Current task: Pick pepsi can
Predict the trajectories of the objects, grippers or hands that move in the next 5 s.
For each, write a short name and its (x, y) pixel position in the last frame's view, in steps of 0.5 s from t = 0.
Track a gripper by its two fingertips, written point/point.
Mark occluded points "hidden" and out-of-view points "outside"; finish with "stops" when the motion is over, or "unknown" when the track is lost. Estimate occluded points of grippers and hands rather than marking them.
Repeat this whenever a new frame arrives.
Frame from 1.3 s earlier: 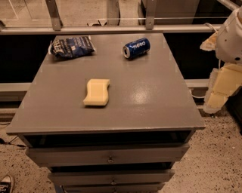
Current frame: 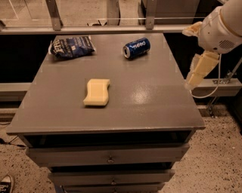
robot gripper: (188, 87)/(183, 32) (180, 81)/(173, 29) (172, 74)/(164, 25) (165, 73)/(157, 24) (158, 72)/(150, 24) (151, 70)/(144, 22) (146, 64)/(144, 17) (140, 61)/(144, 16) (137, 61)/(143, 18) (136, 62)/(141, 21) (135, 62)/(140, 23)

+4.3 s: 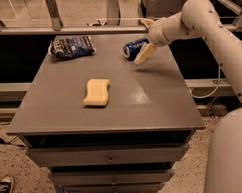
blue pepsi can: (137, 48) (137, 48) (137, 48) (136, 48) (136, 48) (136, 49) (136, 49) (135, 50) (135, 51) (134, 54) (135, 57)
robot gripper: (137, 62)/(141, 21) (135, 62)/(140, 23) (134, 62)/(139, 24) (133, 62)/(138, 27) (133, 60)/(136, 31) (132, 58)/(135, 35) (132, 57)/(134, 37) (133, 57)/(134, 38) (135, 57)/(133, 39) (134, 60)/(131, 43) (135, 63)/(132, 46)

